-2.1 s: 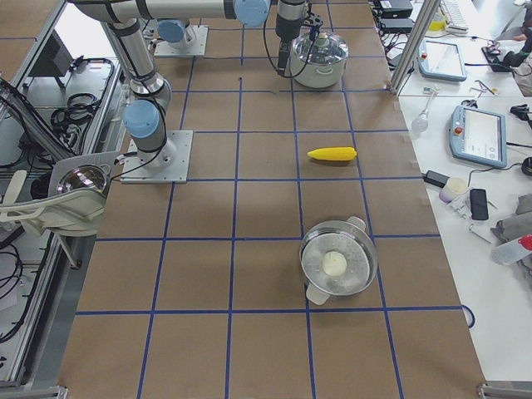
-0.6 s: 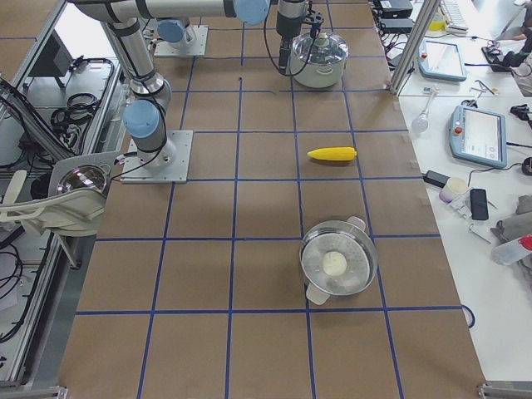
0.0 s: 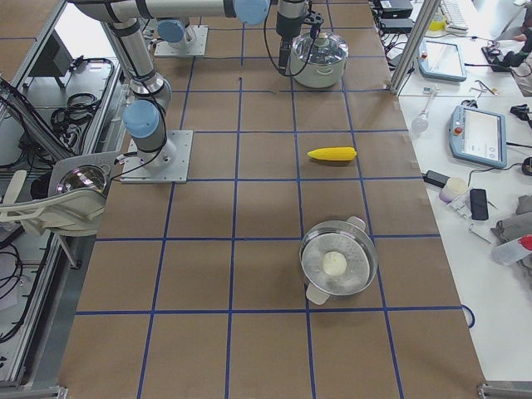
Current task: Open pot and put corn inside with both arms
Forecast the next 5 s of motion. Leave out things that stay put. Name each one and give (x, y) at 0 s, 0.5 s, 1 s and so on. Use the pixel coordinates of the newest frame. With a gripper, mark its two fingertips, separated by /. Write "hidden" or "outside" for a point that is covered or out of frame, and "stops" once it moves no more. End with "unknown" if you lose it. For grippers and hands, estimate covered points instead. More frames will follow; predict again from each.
robot's right gripper: (286, 57)/(282, 73) (286, 59)/(282, 75) (296, 65)/(293, 82) (307, 75)/(304, 91) (315, 96)/(312, 114) (324, 113)/(322, 130) (330, 131)/(329, 148) (333, 142)/(333, 159) (333, 147)/(332, 163) (332, 147)/(332, 163) (332, 153)/(332, 161)

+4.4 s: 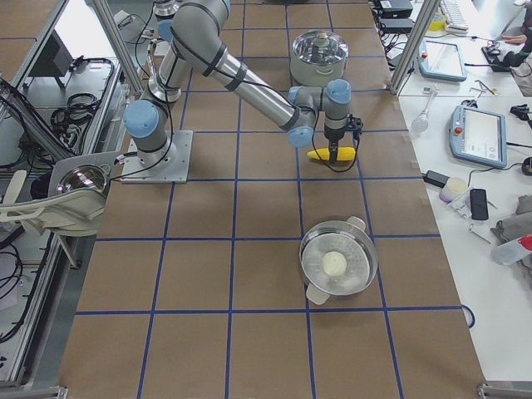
yellow corn cob: (332, 154) (335, 148) (338, 143) (338, 132) (335, 120) (333, 108) (332, 103) (332, 99) (332, 93) (332, 86) (334, 63)
robot's left gripper: outside outside outside outside (310, 15)/(313, 25) (320, 32)/(323, 42) (323, 37)/(325, 47) (324, 39)/(325, 45) (324, 36)/(326, 42) (324, 19)/(325, 24) outside/(317, 3)
robot's right gripper: (332, 147)/(332, 163) (331, 153)/(331, 161) (338, 145)/(338, 152) (337, 127)/(337, 134) (335, 114)/(335, 120) (333, 107)/(333, 113) (332, 103)/(332, 109) (331, 103)/(331, 109) (329, 98)/(330, 104) (331, 87)/(332, 93) (332, 61)/(332, 67)

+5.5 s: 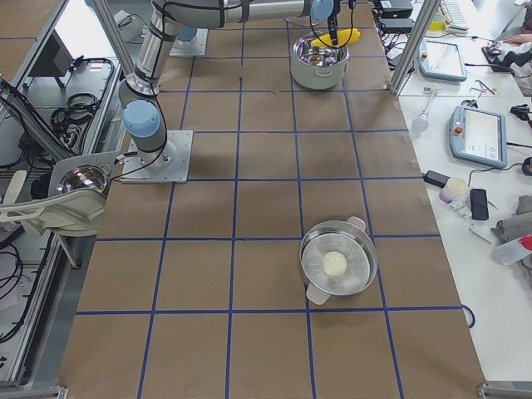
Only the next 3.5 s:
yellow corn cob: (336, 38) (328, 40) (320, 43) (319, 51) (320, 61) stops
glass pot lid: (305, 14) (301, 21) (297, 29) stops
robot's left gripper: (306, 5)/(304, 10) (303, 18)/(301, 22) (303, 19)/(301, 24) (305, 7)/(302, 15) outside outside outside outside
robot's right gripper: (335, 41)/(335, 45) (323, 41)/(324, 46) (317, 45)/(319, 50) (319, 35)/(323, 47) (324, 33)/(327, 47) (312, 46)/(311, 60) (290, 57)/(289, 73) (285, 58)/(283, 74)

